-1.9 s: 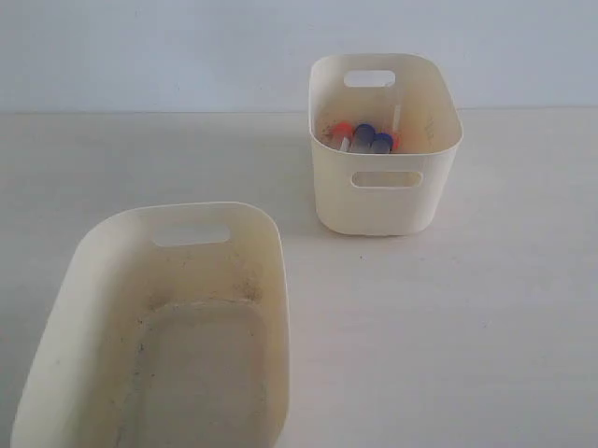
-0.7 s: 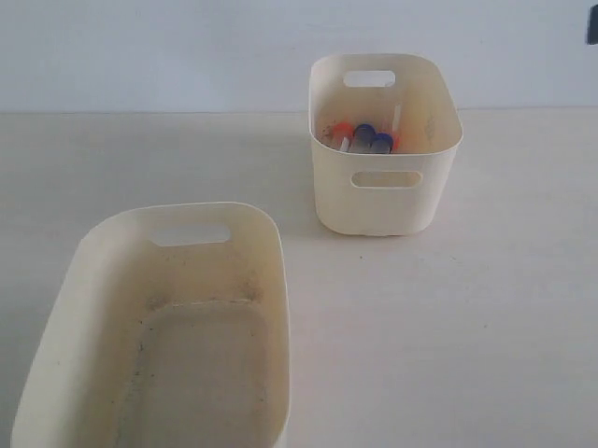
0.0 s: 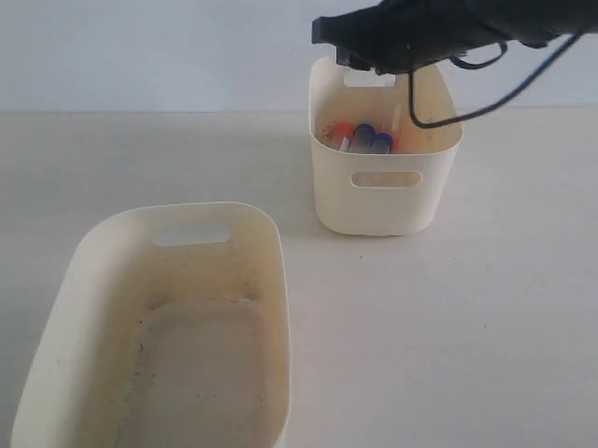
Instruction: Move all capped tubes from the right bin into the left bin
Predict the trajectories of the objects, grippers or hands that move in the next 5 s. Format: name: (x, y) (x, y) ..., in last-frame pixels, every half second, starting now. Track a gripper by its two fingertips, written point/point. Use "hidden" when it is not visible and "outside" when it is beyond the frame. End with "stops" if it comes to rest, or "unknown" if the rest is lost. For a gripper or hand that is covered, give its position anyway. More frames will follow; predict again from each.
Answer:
orange-capped clear tube: (394, 119) (394, 119) (394, 119) (396, 119) (391, 117) (385, 116) (382, 116) (382, 116) (382, 116) (389, 115) (391, 135)
blue-capped clear tube: (379, 154) (379, 154) (379, 154) (381, 154) (392, 157) (402, 159) (408, 161) (408, 161) (408, 161) (407, 159) (400, 162)
robot's right gripper: (337, 55)/(364, 57) (343, 71)/(368, 72) (363, 84)/(400, 82) (360, 92)/(396, 91) (374, 89)/(383, 88) (375, 83)/(383, 82) (385, 54)/(395, 52) (345, 97)/(382, 87) (352, 105)/(387, 89) (354, 115)/(375, 104) (365, 106)/(366, 106)

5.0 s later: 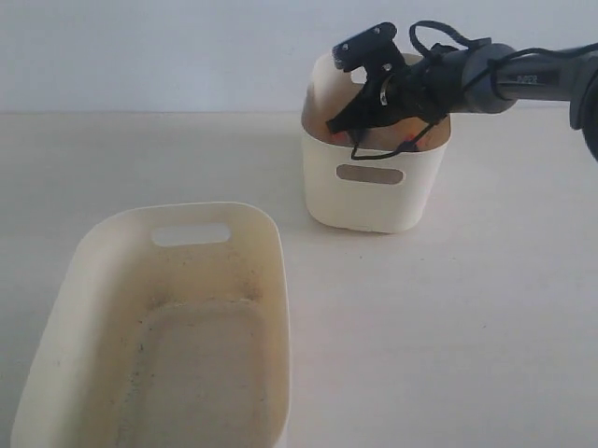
orange-capped clear tube: (391, 135) (393, 136) (396, 136) (395, 137) (393, 138) (392, 138) (386, 141) (393, 91) (356, 54) (272, 138) (206, 303)
blue-capped clear tube: (400, 162) (402, 162) (405, 162) (407, 161) (410, 160) (412, 160) (413, 161) (410, 167) stops
cream plastic bin: (376, 143) (378, 142) (380, 142) (386, 143) (391, 143) (395, 144) (395, 144) (387, 143) stops
robot's right gripper: (365, 106)/(366, 106) (388, 70)/(389, 70) (388, 134)/(416, 130) (403, 110)/(430, 100) (365, 82)/(400, 70) (354, 126)/(388, 104) (363, 135)/(386, 116) (376, 95)/(395, 84) (335, 26)/(360, 26) (267, 107)/(297, 105) (141, 280)/(221, 254)

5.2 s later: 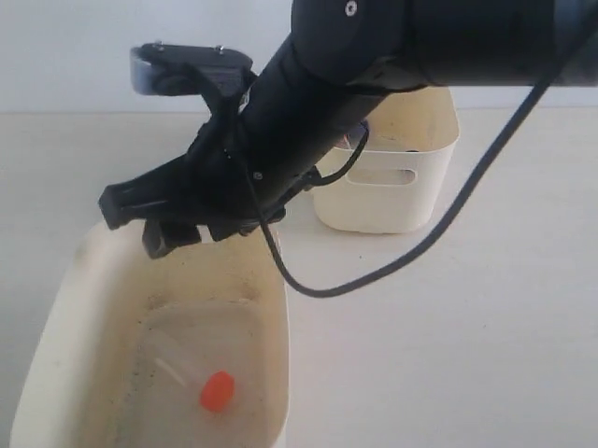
orange-capped clear tube: (189, 371) (168, 396) stops
blue-capped clear tube: (360, 145) (360, 145) (360, 145) hidden hidden hidden (372, 89) (361, 149) (361, 149) (361, 149) hidden
robot's right gripper: (145, 248)/(210, 232) (330, 17)/(343, 18) (347, 103)/(359, 103) (347, 138)/(378, 138) (351, 165)/(378, 164) (359, 158)/(378, 157) (386, 29)/(391, 29) (396, 17)/(397, 17) (355, 122)/(388, 112) (354, 138)/(390, 122) (352, 156)/(391, 137)

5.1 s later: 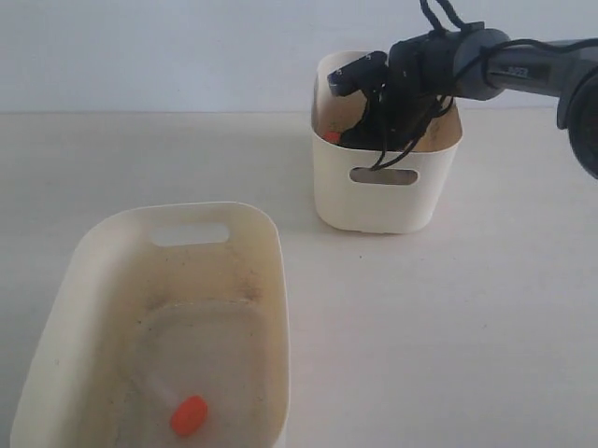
blue-capped clear tube: hidden hidden hidden (379, 60) (269, 215) (210, 290) (173, 336) (169, 340) stops
robot's right gripper: (353, 161)/(391, 142) (367, 167)/(384, 157) (372, 121)/(393, 113) (374, 26)/(402, 23) (247, 207)/(281, 203) (129, 215)/(192, 201) (342, 38)/(372, 42) (332, 120)/(355, 127) (325, 147)/(362, 158) (328, 167)/(365, 175) (349, 172)/(369, 174)

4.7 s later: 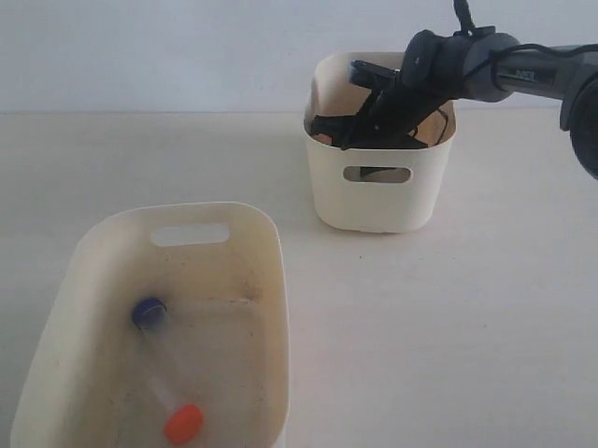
orange-capped clear tube: (166, 398) (166, 398) (166, 398) (166, 398) (166, 398) (139, 406) (132, 409) stops
orange-capped clear tube: (335, 152) hidden (372, 75) (341, 81) (169, 238) (235, 321) (255, 343) stops
robot's right gripper: (333, 168)/(366, 175) (349, 169)/(370, 171) (359, 77)/(384, 79) (333, 32)/(365, 33) (151, 263)/(195, 251) (167, 211)/(228, 188) (373, 51)/(422, 40) (354, 116)/(394, 103) (371, 123)/(410, 110) (378, 146)/(416, 134) (404, 134)/(443, 122)

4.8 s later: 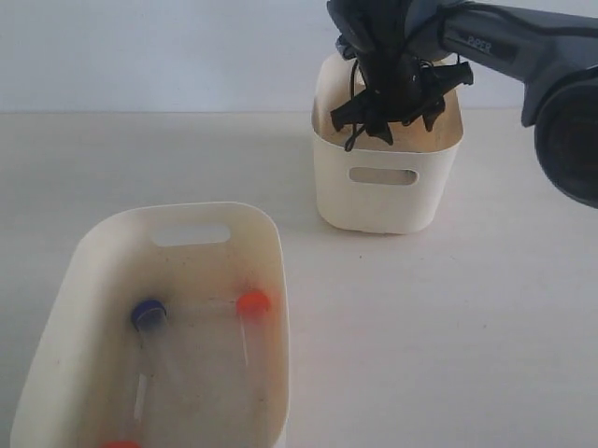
blue-capped clear tube: (410, 174) (413, 174) (416, 173) (417, 171) (417, 169) hidden hidden (396, 170) (403, 169) (408, 169) (408, 170)
cream plastic bin: (386, 143) (393, 141) (398, 140) (401, 138) (392, 137) (368, 136) (368, 136) (372, 136) (382, 137) (390, 138) (394, 139)
robot's right gripper: (390, 137)/(428, 124) (399, 151)/(437, 141) (403, 168)/(440, 158) (410, 171)/(440, 161) (426, 168)/(426, 168) (366, 136)/(402, 131) (357, 134)/(392, 133) (362, 143)/(397, 142) (373, 148)/(407, 144) (382, 144)/(424, 132) (385, 157)/(430, 144)

